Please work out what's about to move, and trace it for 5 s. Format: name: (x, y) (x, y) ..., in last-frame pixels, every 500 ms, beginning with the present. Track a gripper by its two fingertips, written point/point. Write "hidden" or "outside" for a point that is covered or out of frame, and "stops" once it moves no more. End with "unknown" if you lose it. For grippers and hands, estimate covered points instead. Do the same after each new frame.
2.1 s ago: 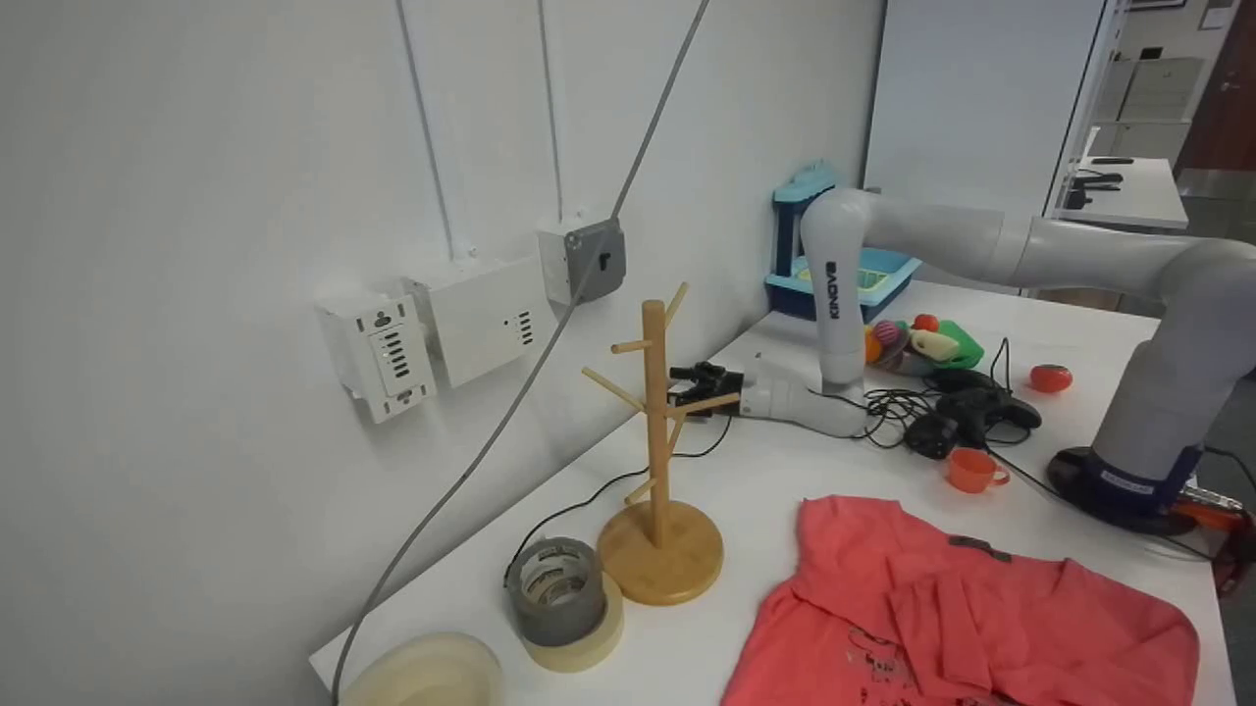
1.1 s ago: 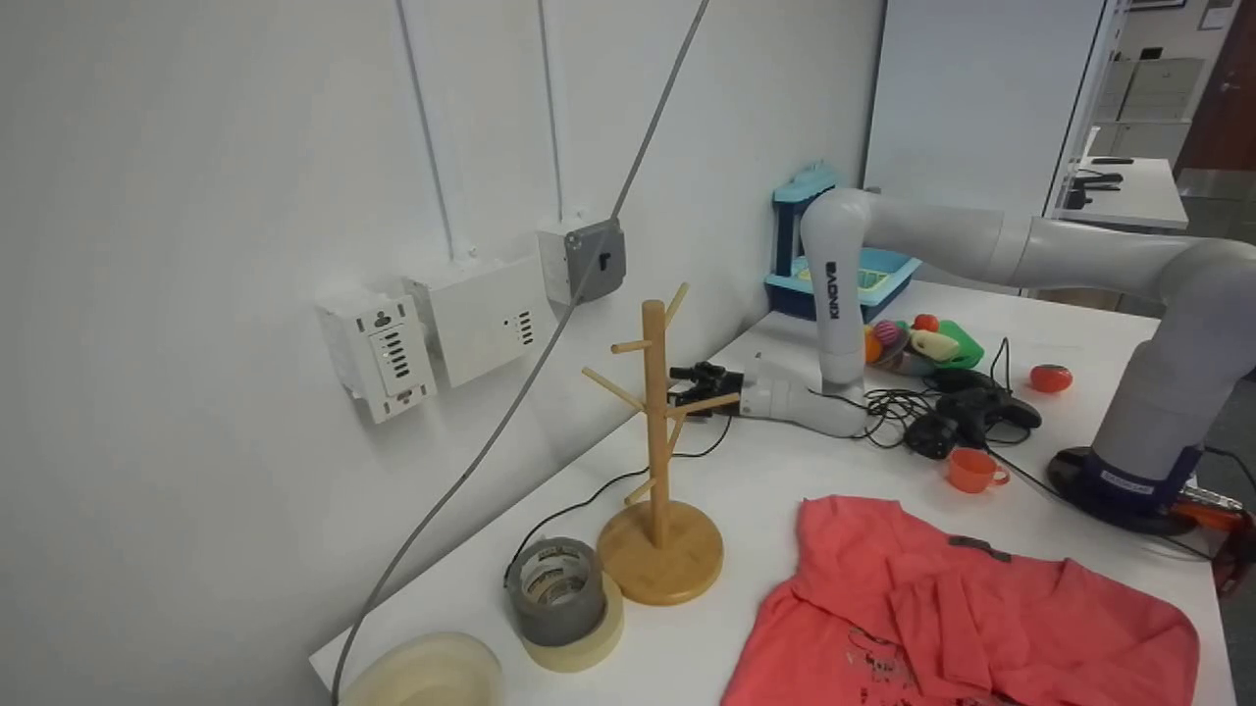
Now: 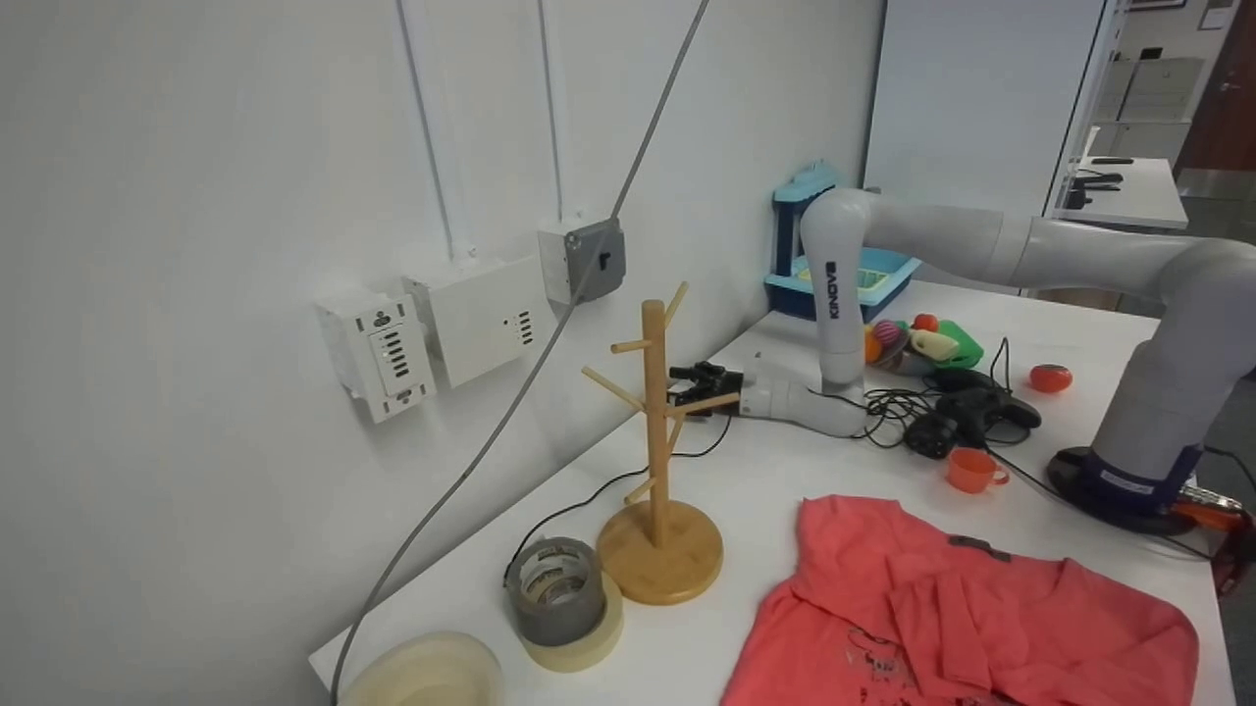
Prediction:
gripper: outside outside outside outside outside outside outside (1118, 695)/outside (922, 647)/outside (903, 648)/outside (859, 689)/outside

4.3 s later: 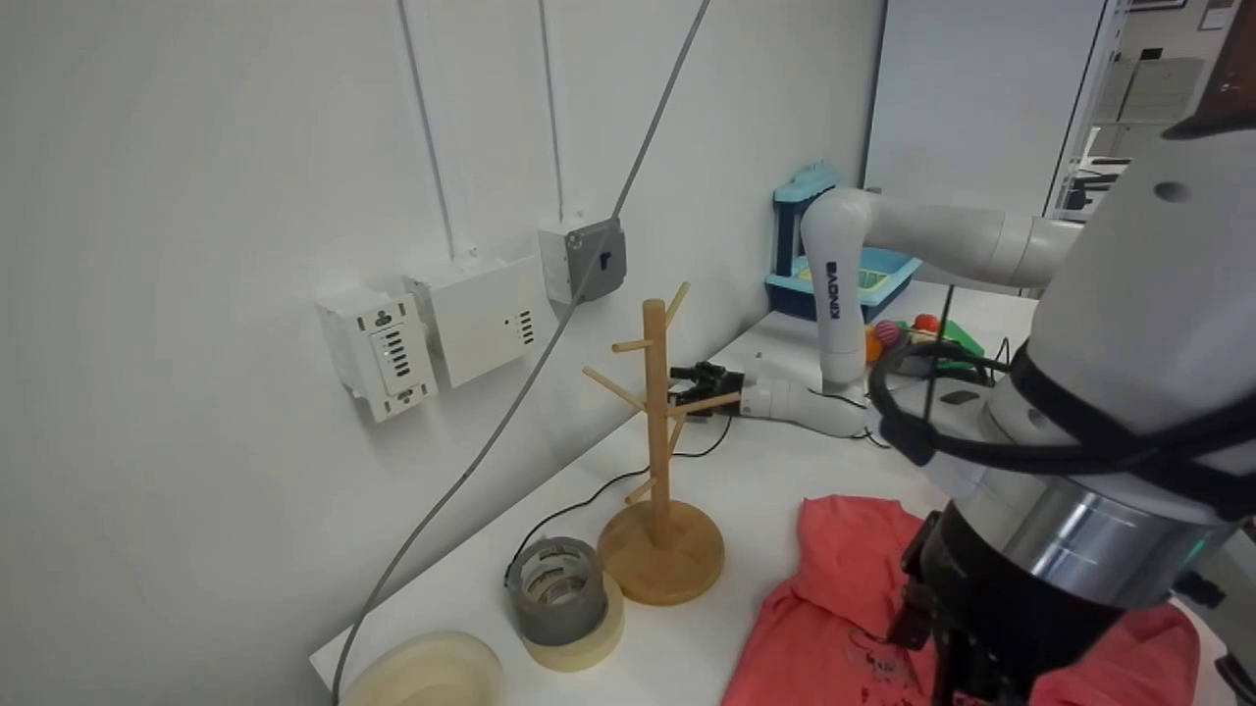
gripper: (901, 646)/outside (893, 665)/outside (803, 700)/outside outside outside outside outside outside outside outside outside

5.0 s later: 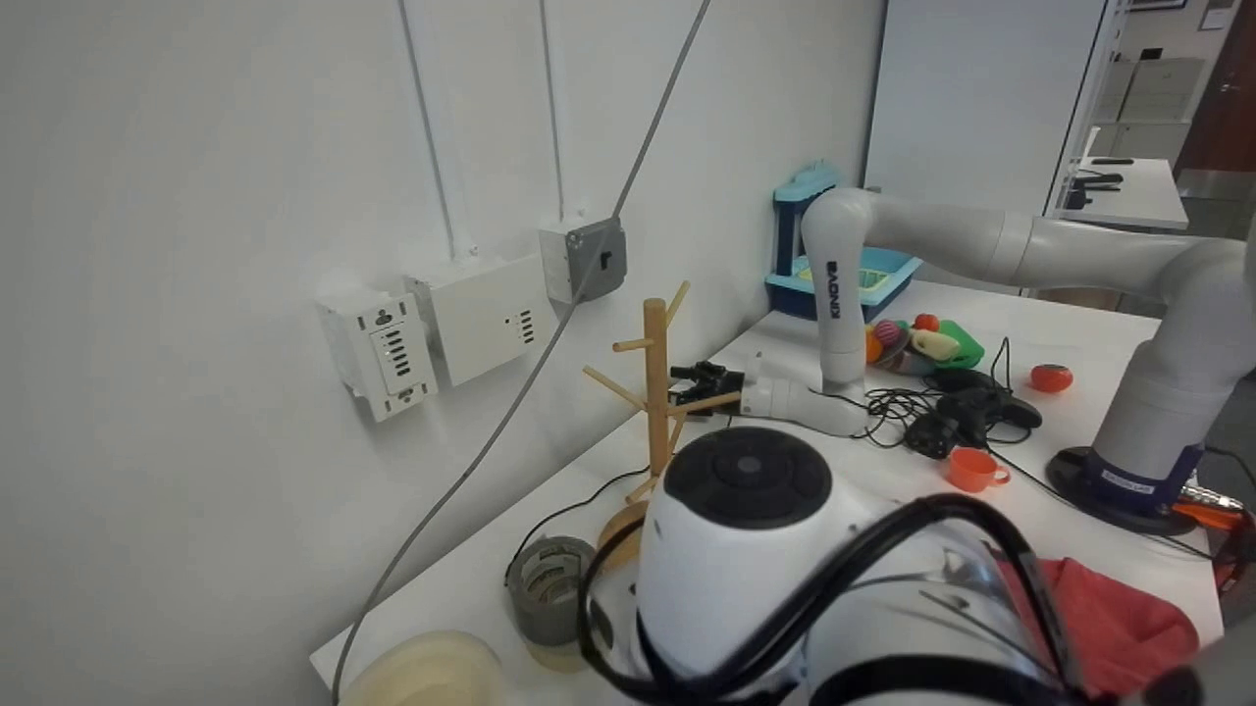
red shirt: (956, 643) (956, 643) (961, 637) (967, 630) (970, 624) stops
gripper: outside outside (836, 614)/(836, 618) (892, 524)/(892, 527) (919, 489)/(919, 492) (925, 461)/(924, 464) (910, 444)/(909, 446) (912, 436)/(907, 445) (894, 425)/(867, 472) (852, 481)/(823, 552) (865, 568)/(847, 660)

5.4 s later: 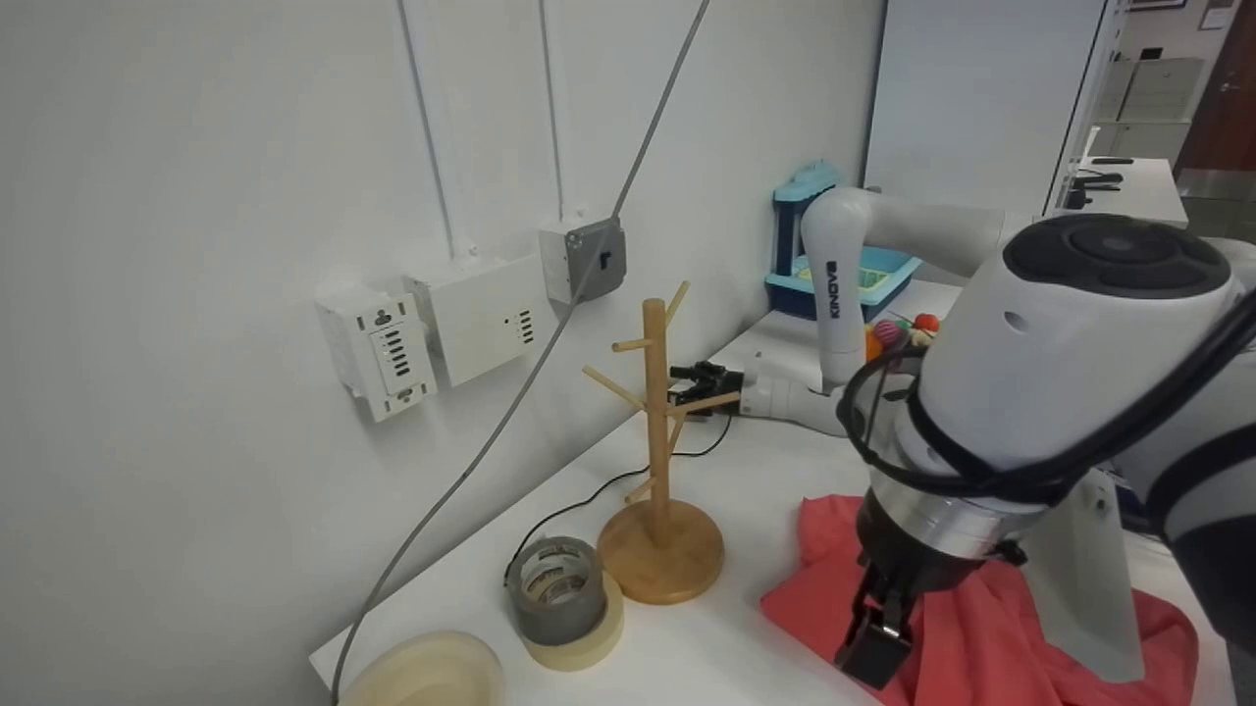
gripper: (866, 569)/(847, 661) (866, 568)/(847, 660) (866, 568)/(847, 660) (894, 584)/(860, 669) (927, 638)/outside (834, 637)/(739, 686) (815, 638)/(719, 685) (822, 633)/(727, 678) (881, 630)/(790, 664) (951, 684)/outside outside

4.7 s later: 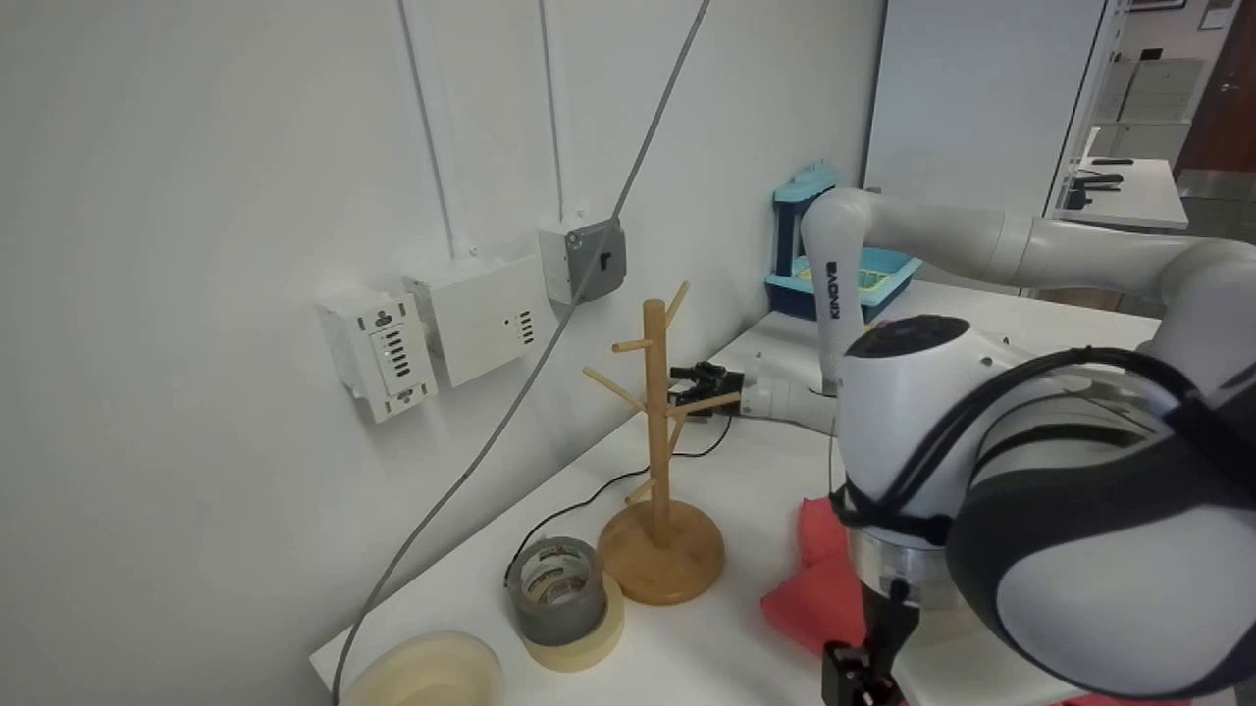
gripper: outside outside outside outside outside outside outside (1014, 700)/(1009, 701) (1063, 661)/(1058, 662) (1110, 668)/(1104, 669) (1104, 672)/(1098, 673)

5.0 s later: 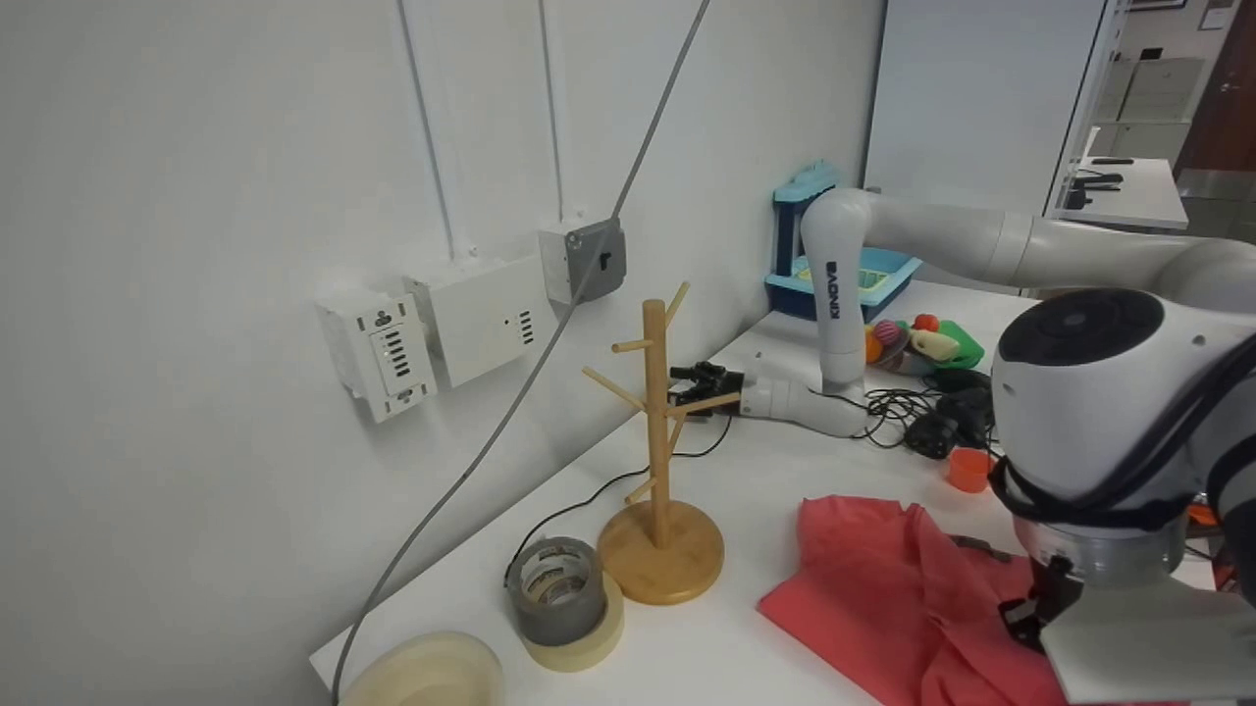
gripper: (1104, 672)/(1098, 673) (1100, 671)/(1094, 672) (1100, 672)/(1094, 672) (1101, 672)/(1093, 672) (1139, 673)/(1062, 677) (1166, 669)/(1039, 672) (1163, 672)/(1034, 671) (1148, 679)/(1019, 675) (1139, 678)/(1012, 673) (1081, 672)/(963, 660) (1062, 672)/(947, 659)

